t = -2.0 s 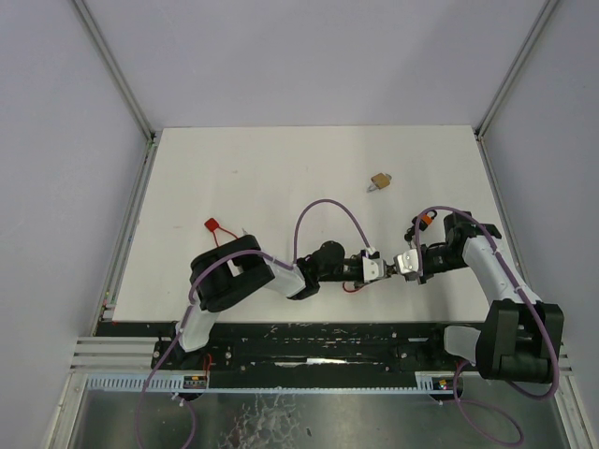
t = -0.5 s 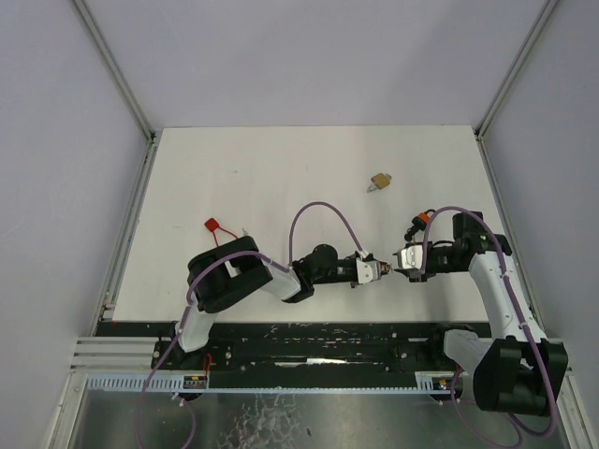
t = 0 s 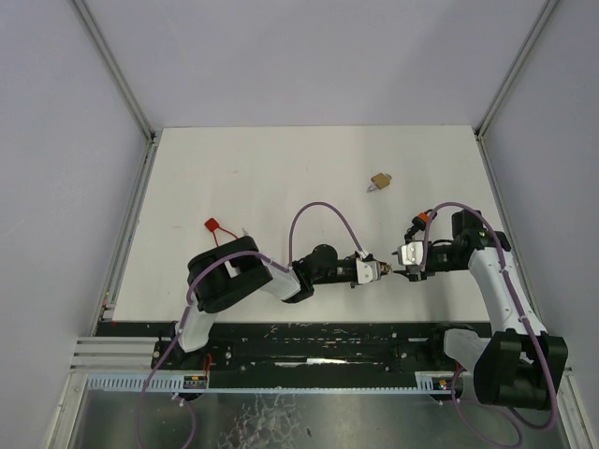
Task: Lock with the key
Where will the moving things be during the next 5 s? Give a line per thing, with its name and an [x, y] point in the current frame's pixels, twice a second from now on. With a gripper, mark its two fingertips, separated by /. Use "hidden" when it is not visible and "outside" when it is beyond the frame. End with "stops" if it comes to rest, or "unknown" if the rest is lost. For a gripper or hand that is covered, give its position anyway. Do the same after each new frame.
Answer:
red cable padlock: [378, 269] [378, 269] [378, 270] [378, 271] [377, 272] [377, 274] [377, 275] [378, 273] [378, 271] [369, 259] [353, 240]
small silver key: [387, 268] [387, 268] [387, 268] [386, 269] [386, 272] [386, 274] [386, 275] [387, 274] [387, 272] [380, 254] [367, 224]
robot's left gripper: [386, 265]/[387, 270] [386, 266]/[386, 271] [386, 267]/[386, 272] [383, 266]/[384, 271] [385, 268]/[385, 273] [386, 271]/[386, 277] [385, 271]/[386, 276] [386, 272]/[386, 277] [387, 268]/[387, 274] [379, 256]/[380, 261] [366, 224]/[368, 228]
robot's right gripper: [394, 270]/[392, 255] [389, 271]/[386, 259] [387, 269]/[386, 265] [387, 268]/[387, 268] [389, 284]/[386, 263] [386, 279]/[384, 270] [386, 276]/[385, 273] [386, 276]/[385, 272] [387, 274]/[386, 269] [389, 270]/[388, 250] [376, 259]/[381, 244]

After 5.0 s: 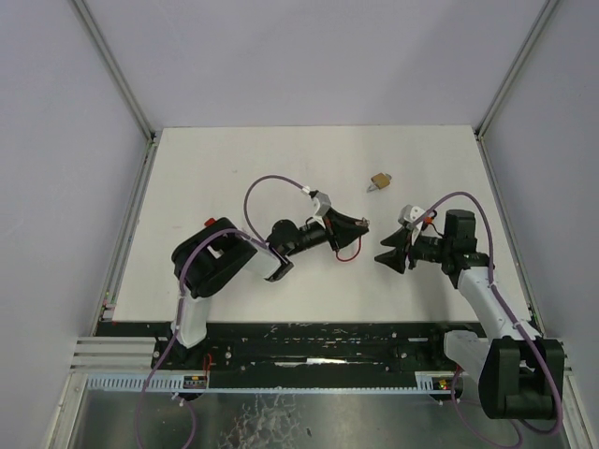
red cable padlock: [352, 239] [354, 227] [360, 227] [354, 230] [351, 234] [366, 236] hidden hidden hidden hidden hidden
small silver key: [366, 222] [359, 200] [365, 200] [362, 208] [360, 224] [373, 236] hidden hidden hidden hidden [361, 268]
robot's left gripper: [365, 222]/[367, 225] [361, 199]/[362, 201] [368, 202]/[370, 204] [370, 205]/[372, 208] [363, 231]/[364, 236] [365, 246]/[364, 251] [363, 258]/[361, 263] [363, 265]/[360, 270] [362, 266]/[360, 271] [361, 266]/[359, 271] [356, 262]/[355, 267]
robot's right gripper: [375, 257]/[380, 243] [364, 241]/[370, 228] [362, 236]/[362, 236] [361, 245]/[365, 235] [386, 264]/[391, 228] [380, 267]/[379, 244] [369, 266]/[368, 254] [366, 266]/[364, 257] [363, 268]/[361, 263] [362, 266]/[362, 265] [359, 262]/[359, 262]

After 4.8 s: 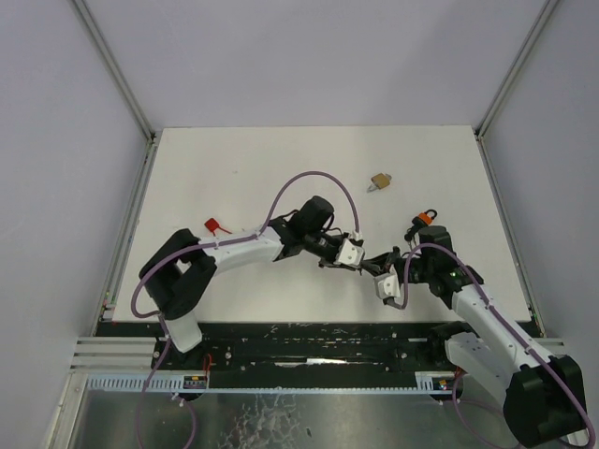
small silver key: [361, 268] hidden [360, 252] [361, 252] [361, 252] hidden hidden [364, 253] [361, 256] [357, 255] [357, 254]
robot's left gripper: [359, 264]/[357, 270] [359, 251]/[358, 257] [361, 248]/[360, 253] [361, 250]/[360, 256] stops
robot's right gripper: [360, 264]/[360, 264] [361, 262]/[361, 249] [359, 256]/[362, 237] [360, 254]/[362, 241] [359, 258]/[360, 248] [360, 255]/[360, 251] [360, 256]/[361, 249] [366, 261]/[366, 245] [362, 257]/[364, 240] [361, 256]/[364, 240] [358, 261]/[360, 246]

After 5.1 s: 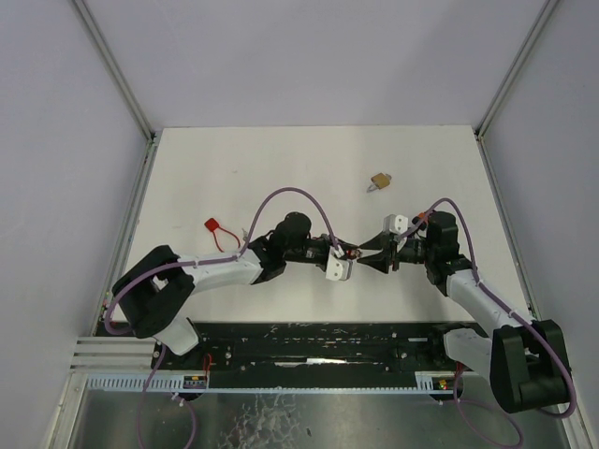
red cable padlock: [348, 253] [347, 250] [346, 247] [344, 245] hidden hidden [332, 234] [333, 238] stops
robot's left gripper: [360, 251]/[359, 257] [359, 248]/[359, 253] [358, 244]/[358, 250] [358, 243]/[357, 249] [366, 234]/[365, 240] [361, 231]/[360, 237] [356, 246]/[354, 251] [359, 247]/[357, 252] stops
robot's right gripper: [357, 259]/[359, 247] [357, 253]/[357, 252] [360, 249]/[360, 249] [363, 260]/[364, 252] [370, 255]/[370, 245] [376, 246]/[376, 235] [375, 250]/[374, 240] [368, 250]/[367, 244] [366, 250]/[365, 245] stops

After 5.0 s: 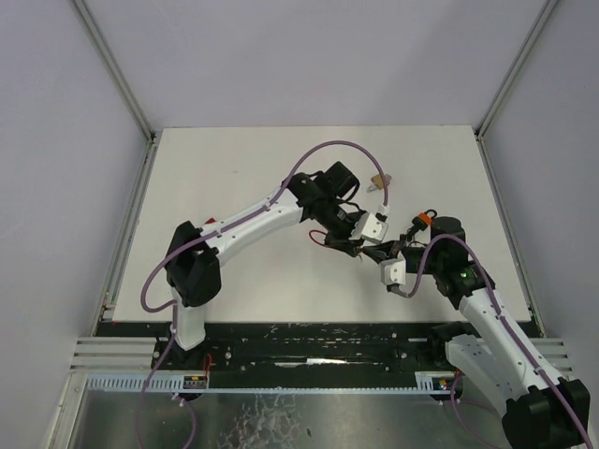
red cable padlock: [333, 241] hidden hidden [349, 236] hidden hidden hidden hidden hidden hidden hidden
small silver key: [360, 253] hidden hidden [357, 236] hidden hidden hidden hidden hidden hidden hidden
robot's left gripper: [359, 251]/[356, 256] [354, 245]/[352, 250] [350, 242]/[349, 247] [358, 236]/[357, 242] [357, 233]/[357, 239] [357, 237]/[356, 243] [362, 248]/[361, 253] [358, 242]/[357, 248] stops
robot's right gripper: [363, 249]/[363, 249] [361, 241]/[361, 241] [361, 234]/[365, 224] [359, 233]/[361, 228] [357, 234]/[357, 234] [357, 239]/[357, 239] [363, 250]/[363, 250] [369, 247]/[369, 247] [361, 255]/[363, 244] [355, 245]/[357, 237] [354, 243]/[355, 238]

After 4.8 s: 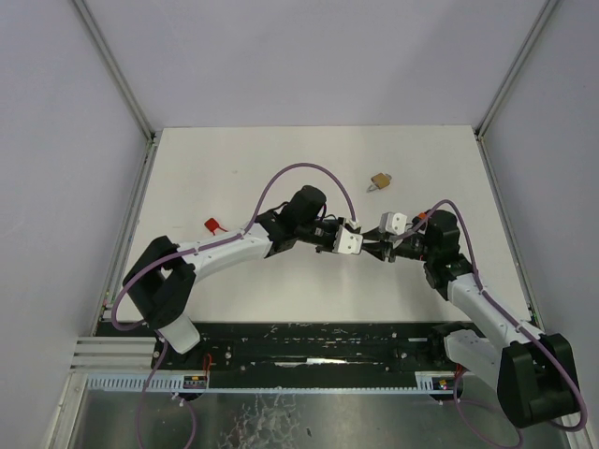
small silver key: hidden hidden hidden hidden hidden hidden [354, 241] [365, 221] [377, 202] [378, 195] [374, 192]
robot's left gripper: [356, 243]/[354, 248] [355, 242]/[354, 247] [356, 241]/[355, 247] [361, 238]/[359, 244] [357, 237]/[356, 242] [364, 237]/[362, 242] [350, 235]/[349, 240] [361, 215]/[361, 220] [377, 197]/[378, 202] [382, 199]/[383, 203] [379, 205]/[381, 215]
robot's right gripper: [354, 243]/[356, 236] [354, 242]/[354, 241] [357, 242]/[357, 242] [362, 241]/[362, 241] [361, 241]/[361, 241] [369, 240]/[369, 240] [370, 239]/[370, 238] [360, 253]/[370, 223] [356, 243]/[362, 218] [359, 230]/[359, 230] [360, 229]/[360, 229]

